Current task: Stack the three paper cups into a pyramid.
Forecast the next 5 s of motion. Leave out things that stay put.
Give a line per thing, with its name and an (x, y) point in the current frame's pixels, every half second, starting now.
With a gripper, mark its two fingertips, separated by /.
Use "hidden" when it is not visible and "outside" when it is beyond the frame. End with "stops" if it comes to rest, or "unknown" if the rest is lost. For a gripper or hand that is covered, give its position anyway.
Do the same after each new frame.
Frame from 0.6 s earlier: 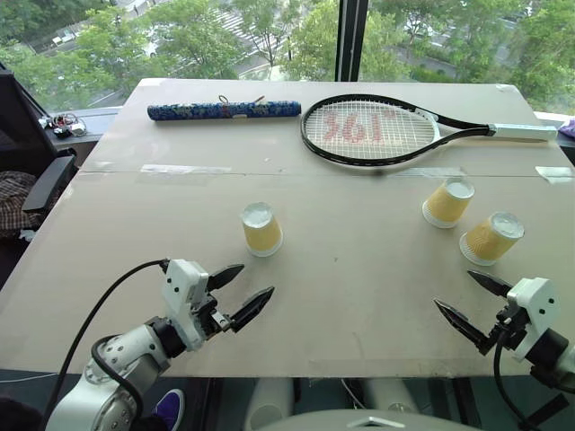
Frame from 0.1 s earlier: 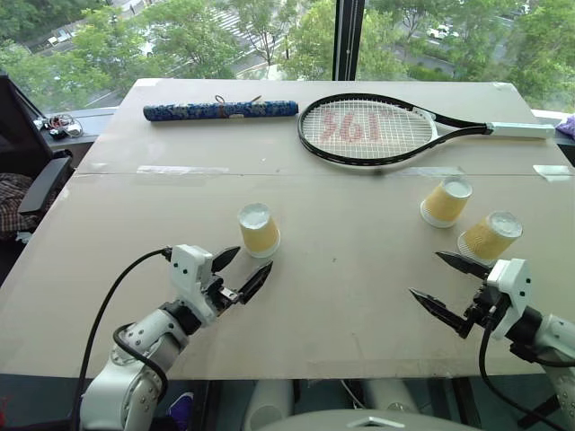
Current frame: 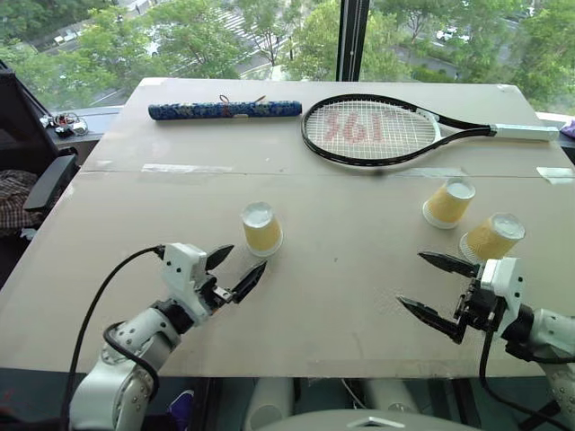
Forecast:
yellow paper cup: (261, 230) (281, 227) (301, 225) (322, 224) (325, 226) (328, 227) (328, 227) (328, 227) (321, 226) stops
yellow paper cup: (491, 239) (493, 240) (496, 242) (498, 243) (498, 243) (497, 243) (495, 241) (491, 243) (440, 242) (395, 238) (359, 234)
left gripper: (234, 245)/(267, 260) (264, 231)/(293, 246) (293, 218)/(318, 232) (321, 207)/(343, 221) (314, 219)/(332, 246) (310, 231)/(324, 270) (316, 244)/(327, 290) (309, 240)/(323, 285) (285, 239)/(303, 280) (265, 248)/(285, 288) (251, 254)/(272, 293)
right gripper: (396, 296)/(417, 253) (396, 294)/(420, 252) (396, 292)/(423, 251) (395, 289)/(426, 251) (434, 252)/(478, 225) (468, 222)/(521, 207) (482, 222)/(530, 221) (477, 231)/(512, 225) (424, 238)/(455, 221) (378, 240)/(405, 214) (346, 239)/(369, 206)

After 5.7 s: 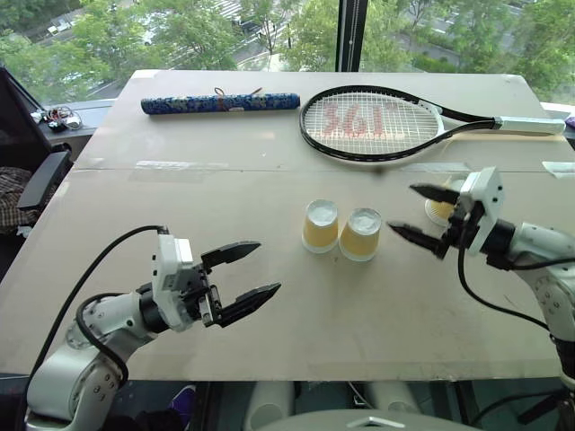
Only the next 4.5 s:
yellow paper cup: (448, 200) (448, 200) (448, 200) (448, 200) (448, 200) (426, 199) (388, 198) (351, 196) stops
left gripper: (261, 243)/(281, 284) (261, 245)/(281, 285) (260, 247)/(281, 286) (262, 244)/(283, 284) (269, 235)/(289, 279) (262, 237)/(281, 281) (246, 245)/(264, 286) (230, 253)/(248, 292) (227, 256)/(246, 294) (224, 257)/(245, 291)
right gripper: (387, 224)/(409, 186) (370, 244)/(388, 206) (364, 240)/(383, 205) (389, 214)/(414, 185) (421, 196)/(453, 182) (411, 192)/(443, 180) (373, 198)/(402, 177) (335, 204)/(360, 175) (330, 210)/(352, 169) (347, 211)/(362, 162)

